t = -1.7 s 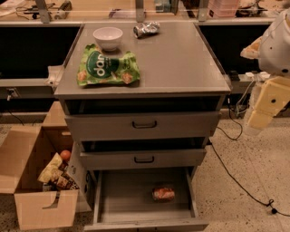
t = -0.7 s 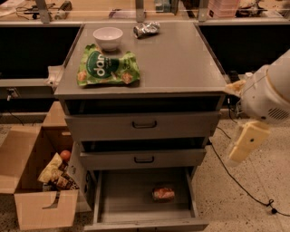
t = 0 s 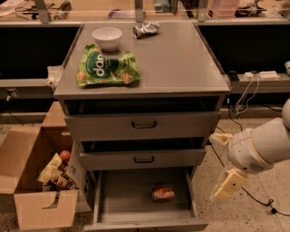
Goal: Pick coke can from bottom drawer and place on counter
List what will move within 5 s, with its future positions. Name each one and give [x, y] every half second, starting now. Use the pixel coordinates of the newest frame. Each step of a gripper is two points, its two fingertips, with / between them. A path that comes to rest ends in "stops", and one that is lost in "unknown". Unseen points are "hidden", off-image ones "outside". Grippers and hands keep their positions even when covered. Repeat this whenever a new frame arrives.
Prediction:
robot gripper: [210, 136]/[213, 200] [209, 140]/[209, 203] [198, 153]/[198, 212] [189, 167]/[186, 220] [182, 175]/[179, 225] [179, 180]/[176, 227] [179, 183]/[176, 227] [180, 185]/[176, 225] [178, 182]/[174, 219] [176, 178]/[170, 212] [173, 177]/[167, 209]

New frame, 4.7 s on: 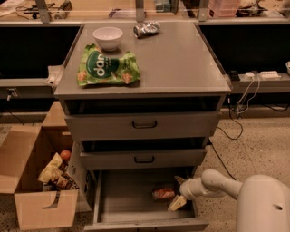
red coke can: [163, 193] [163, 193] [163, 193] [163, 193] [163, 191] [164, 191] [166, 194] [167, 197] [164, 197] [160, 195] [158, 193]
robot gripper: [175, 177]/[169, 210] [172, 178]/[167, 208] [170, 179]/[164, 207] [167, 182]/[163, 203] [166, 183]/[164, 199] [166, 182]/[165, 198] [167, 185]/[168, 202] [168, 188]/[171, 206] [164, 186]/[169, 205] [159, 182]/[164, 203] [157, 181]/[162, 202]

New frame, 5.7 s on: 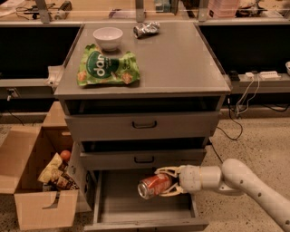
red coke can: [155, 186] [154, 177] [154, 167] [154, 156] [156, 141] [158, 126] [168, 107] [174, 85] [175, 71] [175, 62] [174, 53]
robot gripper: [155, 172]/[159, 195] [155, 163]/[159, 186] [155, 154]/[158, 177] [156, 143]/[158, 167] [158, 128]/[159, 152] [160, 113]/[161, 137] [170, 93]/[171, 120] [176, 70]/[176, 98] [178, 56]/[178, 84] [178, 48]/[178, 75] [177, 39]/[177, 67]

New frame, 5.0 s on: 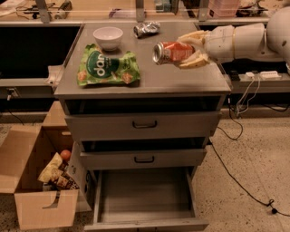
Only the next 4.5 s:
red coke can: [174, 53] [174, 52] [175, 55] [176, 57] [177, 57] [177, 58] stops
robot gripper: [177, 39]/[177, 67] [177, 40]/[177, 64] [178, 44]/[177, 66] [179, 46]/[177, 67] [180, 47]/[178, 68] [181, 43]/[178, 69] [187, 34]/[180, 77] [188, 27]/[180, 73] [200, 11]/[191, 59] [209, 0]/[199, 48]

